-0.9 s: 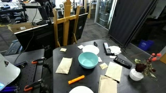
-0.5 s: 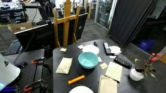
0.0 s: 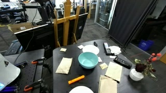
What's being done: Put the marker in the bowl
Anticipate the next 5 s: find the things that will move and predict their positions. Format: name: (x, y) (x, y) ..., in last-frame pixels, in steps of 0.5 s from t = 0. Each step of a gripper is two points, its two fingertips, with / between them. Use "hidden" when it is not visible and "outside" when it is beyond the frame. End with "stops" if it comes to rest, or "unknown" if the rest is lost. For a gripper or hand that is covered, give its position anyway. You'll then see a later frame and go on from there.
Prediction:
gripper: (52, 26)/(55, 19) (55, 33)/(57, 25) (60, 49)/(60, 39) (67, 66)/(64, 54) (70, 77)/(66, 65) (68, 84)/(64, 73) (69, 86)/(65, 75) (74, 84)/(71, 73) (77, 83)/(74, 72) (77, 85)/(75, 74) (77, 84)/(76, 80)

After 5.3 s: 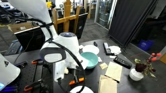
orange marker: (77, 81) (84, 71) (89, 58) (87, 51) (84, 51) (82, 54) (84, 55) (87, 55) (89, 58) (88, 63) (88, 63)
gripper: (77, 83)/(77, 81) (85, 74)/(84, 72) (89, 59)/(89, 57) (87, 51)/(87, 50) (83, 52)/(83, 51) (80, 56)/(81, 54) (83, 57)/(84, 55) (87, 56)/(87, 55) (89, 57)/(89, 53) (91, 53)/(92, 46) (92, 46)/(93, 40)

